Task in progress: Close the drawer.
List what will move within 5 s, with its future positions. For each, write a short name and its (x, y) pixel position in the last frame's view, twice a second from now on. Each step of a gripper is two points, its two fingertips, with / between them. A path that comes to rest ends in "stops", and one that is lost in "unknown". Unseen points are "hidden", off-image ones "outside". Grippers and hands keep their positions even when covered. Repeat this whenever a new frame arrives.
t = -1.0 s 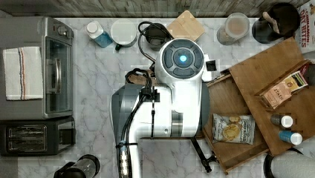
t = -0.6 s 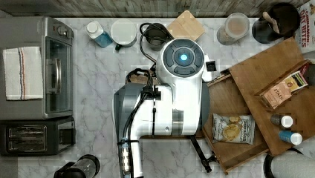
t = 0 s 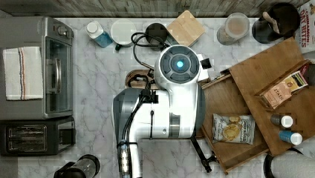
wooden drawer with black handle: (228, 122) (228, 122) (228, 122) (228, 122) (228, 122) (228, 122) (228, 122) (231, 121) (239, 116) (249, 111) (263, 103)
gripper: (169, 85)/(165, 82) (161, 87)/(157, 86) (152, 95)/(148, 96) (162, 101)/(158, 102) (173, 115)/(169, 116) (173, 133)/(169, 134) (184, 142)/(181, 144) (193, 137)/(190, 138) (203, 129)/(200, 131) (213, 125)/(210, 126) (228, 118)/(224, 119)

